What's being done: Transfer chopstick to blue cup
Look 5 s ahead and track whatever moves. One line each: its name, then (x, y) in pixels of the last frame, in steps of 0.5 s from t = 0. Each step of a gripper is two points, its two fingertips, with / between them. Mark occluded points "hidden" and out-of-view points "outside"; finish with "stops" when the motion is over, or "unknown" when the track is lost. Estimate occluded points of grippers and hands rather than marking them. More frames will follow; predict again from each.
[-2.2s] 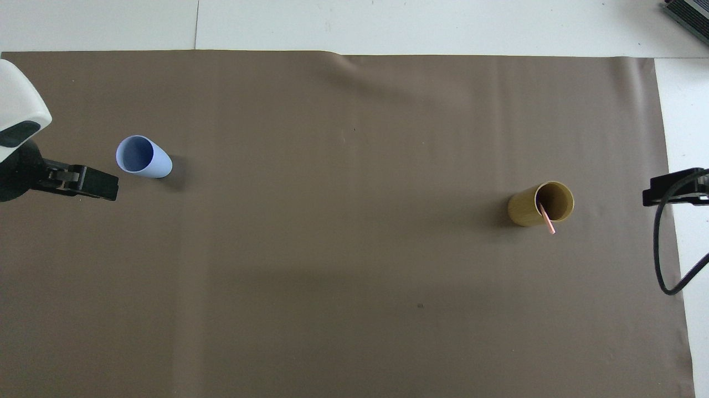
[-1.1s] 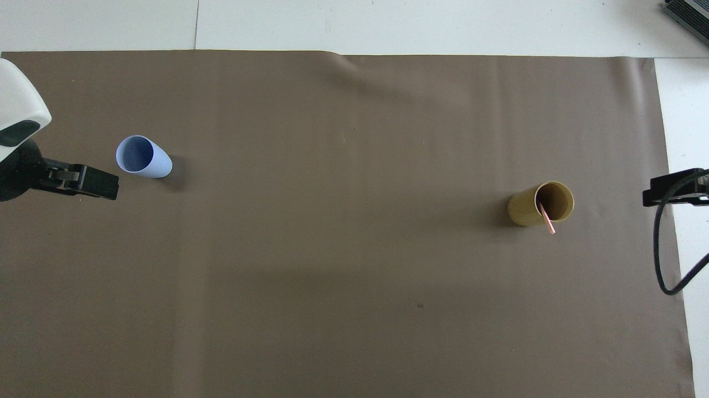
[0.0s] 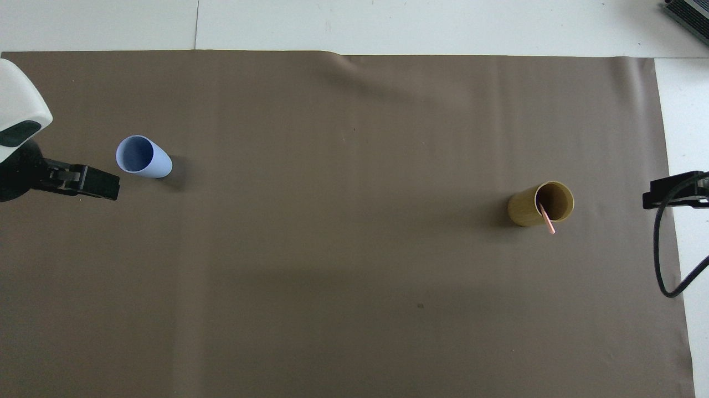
blue cup: (144, 157) (144, 157) (144, 157) (144, 157) (144, 157) (144, 157) (144, 157) (144, 157) (144, 157) (145, 156) (170, 159)
robot's left gripper: (110, 190)/(42, 182) (111, 190)/(42, 182) (111, 190)/(42, 182) (111, 190)/(42, 182) (101, 176)/(34, 166) (64, 144)/(3, 136) (100, 134)/(52, 129) (123, 144)/(81, 138) (137, 155)/(98, 150) (131, 162)/(123, 160) (153, 154)/(152, 154)

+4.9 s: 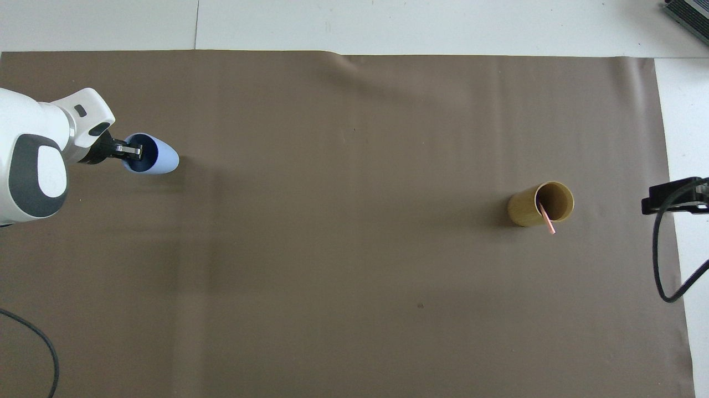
blue cup: (151, 154) (249, 180) (325, 210) (357, 224) stops
robot's left gripper: (138, 153)/(136, 152) (236, 177)/(234, 177) (315, 213)/(313, 213) (346, 224)/(341, 224) (355, 215)/(314, 217) (245, 201)/(193, 202) (127, 172)/(64, 171) (91, 177)/(22, 174) (94, 191)/(26, 187) stops
robot's right gripper: outside/(648, 206) outside/(649, 206) outside/(650, 207) outside/(651, 207) outside/(658, 208) outside/(646, 201) (704, 206)/(641, 201) (640, 218)/(584, 202) (582, 230)/(537, 211) (569, 231)/(528, 208) (552, 230)/(541, 223)

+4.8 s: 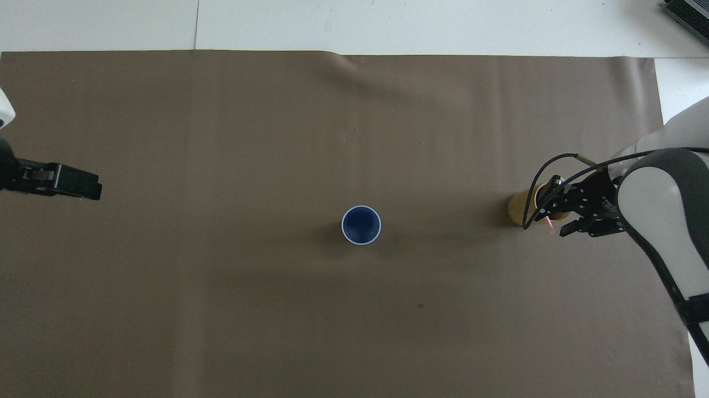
pink chopstick: (545, 217) (547, 216) (552, 217) (575, 227) (521, 236) (412, 237) (373, 237) (361, 234) (360, 237) (344, 237) (342, 237)
robot's right gripper: (561, 230)/(535, 215) (548, 228)/(545, 226) (560, 229)/(557, 227) (590, 244)/(586, 242) (542, 251)/(538, 248) (402, 249)/(399, 244) (350, 248)/(347, 244) (351, 240)/(349, 236) (348, 240)/(346, 235) (385, 245)/(357, 208) (473, 203)/(428, 179)

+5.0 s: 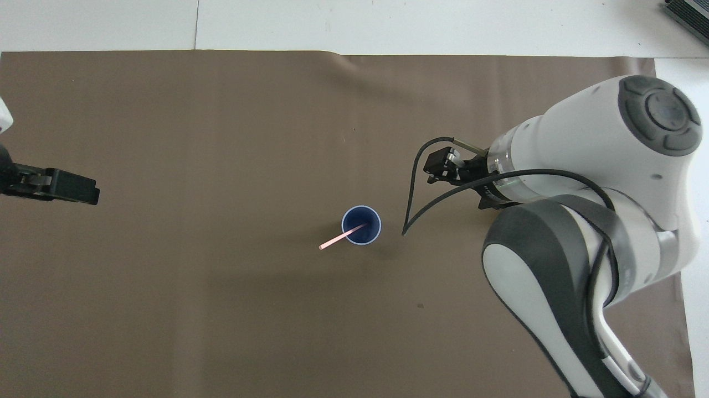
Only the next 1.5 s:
robot's right gripper: (482, 199)/(436, 176) (572, 175)/(518, 164) (668, 184)/(604, 172) (696, 203)/(630, 194)

